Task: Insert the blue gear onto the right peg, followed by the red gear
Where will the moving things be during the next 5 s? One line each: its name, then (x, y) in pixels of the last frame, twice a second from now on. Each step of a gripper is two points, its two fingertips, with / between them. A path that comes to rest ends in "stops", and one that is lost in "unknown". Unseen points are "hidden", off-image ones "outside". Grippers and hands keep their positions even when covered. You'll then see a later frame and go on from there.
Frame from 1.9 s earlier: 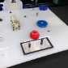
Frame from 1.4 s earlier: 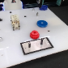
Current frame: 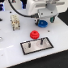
blue gear: (42, 24) (44, 23) (45, 22) (47, 21) (46, 23) (46, 25) (45, 28) (44, 35) (43, 39) (42, 41) (42, 42)
robot gripper: (38, 25)/(52, 22) (39, 25)/(52, 22) (41, 24)/(52, 22) (42, 24)/(53, 22) (41, 26)/(53, 24) (40, 28)/(53, 26) (38, 32)/(52, 29) (38, 39)/(52, 36) (37, 43)/(51, 40) (36, 45)/(50, 42) (36, 46)/(50, 43)

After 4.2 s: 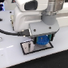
blue gear: (42, 40) (42, 41) (42, 43) stops
red gear: (35, 35) (35, 35) (35, 35) (35, 35) (35, 35) (35, 35) (35, 35) (35, 35) (35, 35) (37, 35) (38, 34)
robot gripper: (36, 44)/(50, 41) (36, 45)/(50, 42) (36, 47)/(50, 44) (35, 46)/(50, 43) (33, 40)/(54, 37) (31, 35)/(50, 32) (28, 33)/(47, 30) (27, 35)/(45, 32) (28, 36)/(44, 33) (32, 37)/(41, 35) (33, 36)/(42, 34)

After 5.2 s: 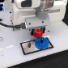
red gear: (38, 33) (38, 33) (38, 32) (39, 30) (40, 31) (42, 33) (42, 36) (42, 38) (42, 38) (41, 38) (43, 36)
robot gripper: (33, 35)/(43, 33) (33, 35)/(42, 33) (33, 34)/(43, 32) (34, 32)/(44, 31) (35, 33)/(45, 31) (36, 35)/(47, 33) (36, 38)/(47, 36) (36, 40)/(47, 38) (36, 40)/(47, 38) (36, 40)/(46, 38) (37, 39)/(48, 36)

